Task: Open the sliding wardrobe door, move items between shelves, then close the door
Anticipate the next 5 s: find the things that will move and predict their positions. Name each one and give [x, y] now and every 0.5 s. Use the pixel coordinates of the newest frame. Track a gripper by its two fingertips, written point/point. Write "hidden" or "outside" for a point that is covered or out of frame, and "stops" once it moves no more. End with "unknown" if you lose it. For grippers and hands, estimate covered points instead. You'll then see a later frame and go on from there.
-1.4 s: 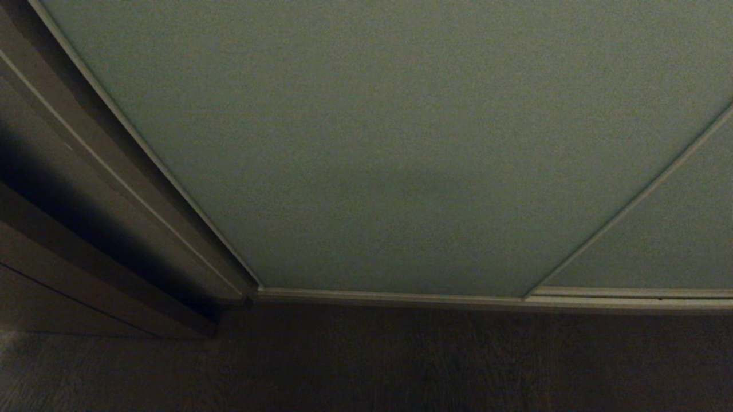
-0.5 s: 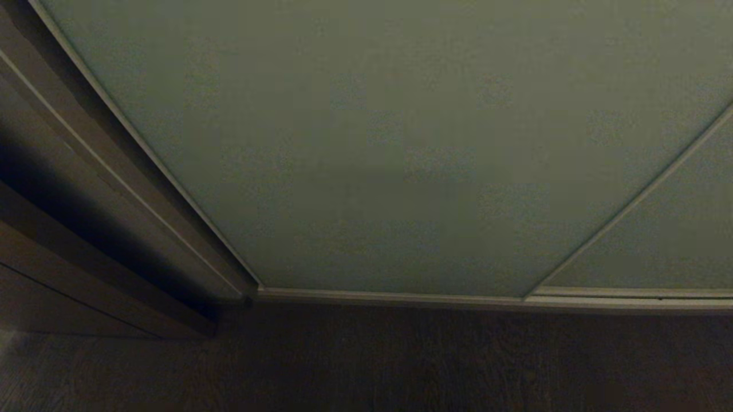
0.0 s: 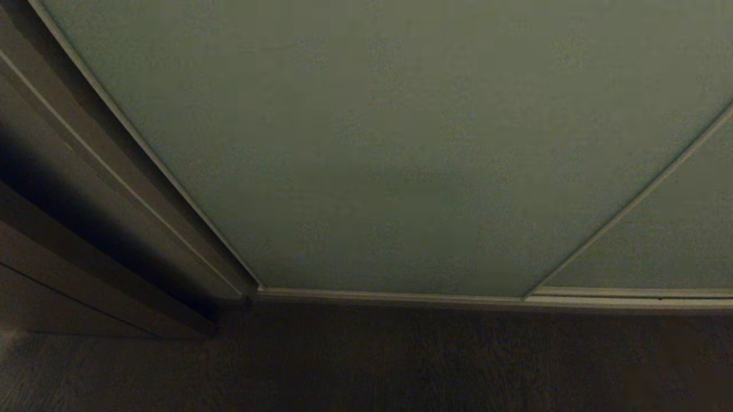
pale green sliding wardrobe door: [401, 128] [401, 128] [401, 128] [401, 128] [401, 128] [401, 128] [402, 128] [411, 129] [421, 131] [448, 135] [479, 138]

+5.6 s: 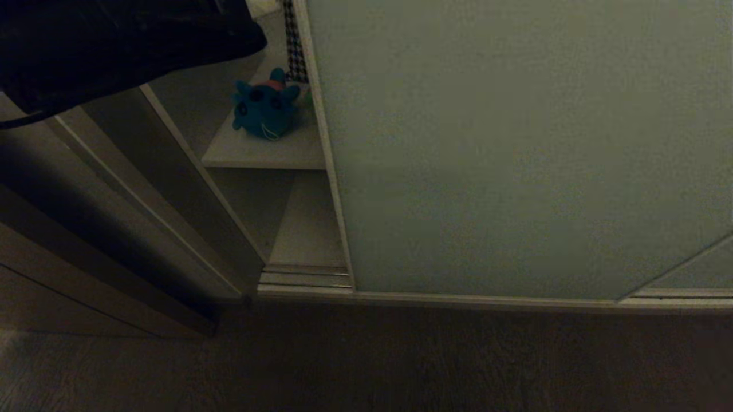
pale green sliding wardrobe door: [522, 144] [557, 150] [582, 155] [602, 161] [617, 167] [633, 173] [645, 182] [652, 188] [655, 191] stops
robot's left gripper: outside [240, 17]/[241, 17] [59, 110]/[61, 110] [9, 391]/[10, 392] outside outside outside outside [90, 67]/[93, 68] [185, 107]/[220, 108] [200, 106]/[246, 104]

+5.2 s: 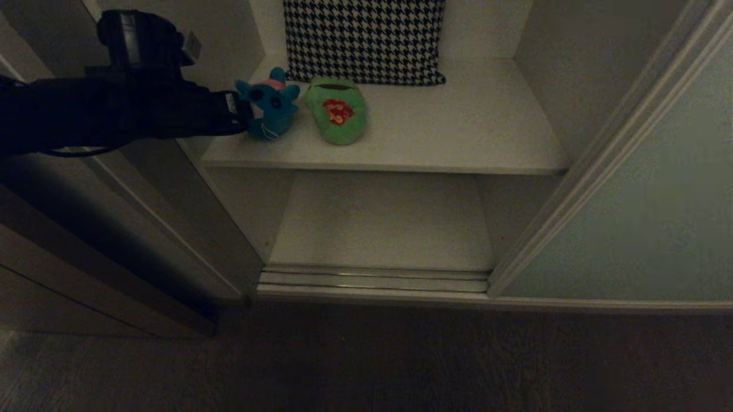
robot's left gripper: [209, 113]/[256, 109] [220, 105]/[268, 99] [230, 111]/[276, 105] [237, 120]/[281, 114] [241, 120]/[285, 114] [240, 117]/[284, 111] [239, 115]/[284, 110] [237, 107]/[283, 104] [242, 104]/[274, 100] [259, 103]/[260, 103] [261, 107]/[262, 107]

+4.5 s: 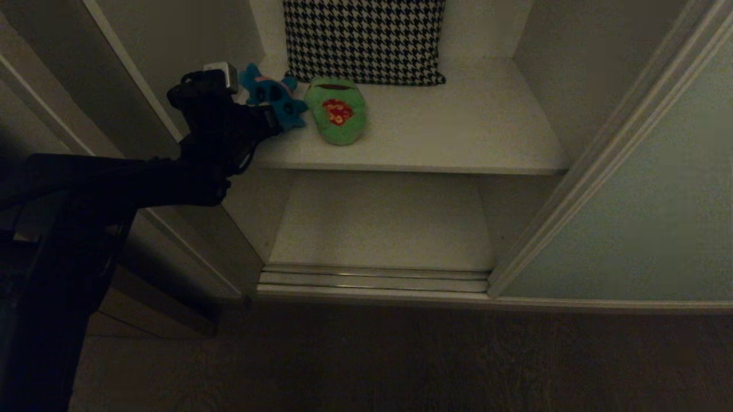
blue and pink plush toy: [273, 98] [273, 99] [273, 100] [273, 95] [270, 74] [259, 36] [206, 62] [129, 202] [62, 361] [92, 403] [97, 391]
robot's left gripper: [259, 104]/[260, 103] [261, 107]/[262, 107] [262, 109]/[263, 109] [261, 105]/[262, 105] [260, 77]/[261, 77] [236, 29]/[237, 29] [179, 35]/[181, 35] [13, 182]/[15, 182] outside outside outside

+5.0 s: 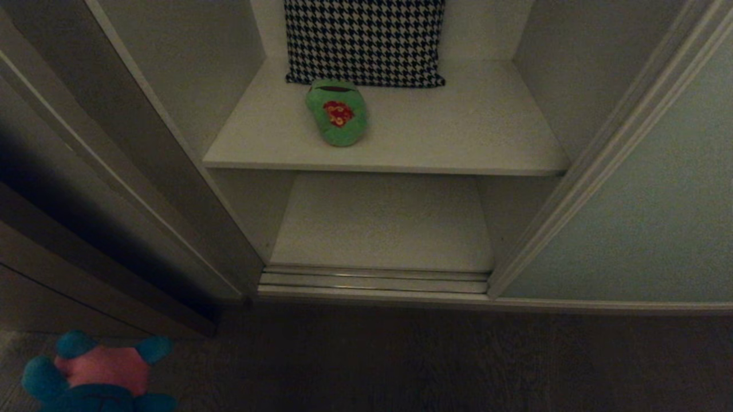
pale green sliding wardrobe door: [660, 195] [662, 196] [663, 201] [665, 209] [667, 214] [670, 213] stops
blue and pink plush toy: [97, 391] [97, 391] [97, 391] [97, 390] [97, 389] [97, 389] [97, 389] [99, 390] [103, 392] [136, 357] [216, 272]
robot's left gripper: outside outside outside outside outside outside outside outside outside [72, 387]/[74, 388] [190, 259]/[192, 259]

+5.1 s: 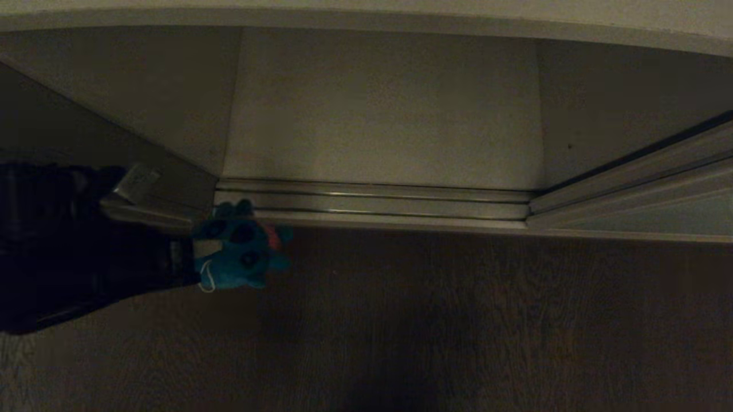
blue and pink plush toy: [239, 247] [253, 197] [267, 147] [264, 114] [273, 112] [281, 115] stops
robot's left gripper: [212, 239]/[213, 239] [238, 186]/[240, 186] [246, 148]/[247, 148] [255, 125]/[256, 125] [272, 134]/[273, 134] [281, 138]/[282, 138] [269, 138]/[290, 134] [259, 136]/[293, 130] [258, 129]/[276, 126] [250, 177]/[250, 177] [182, 235]/[183, 235]

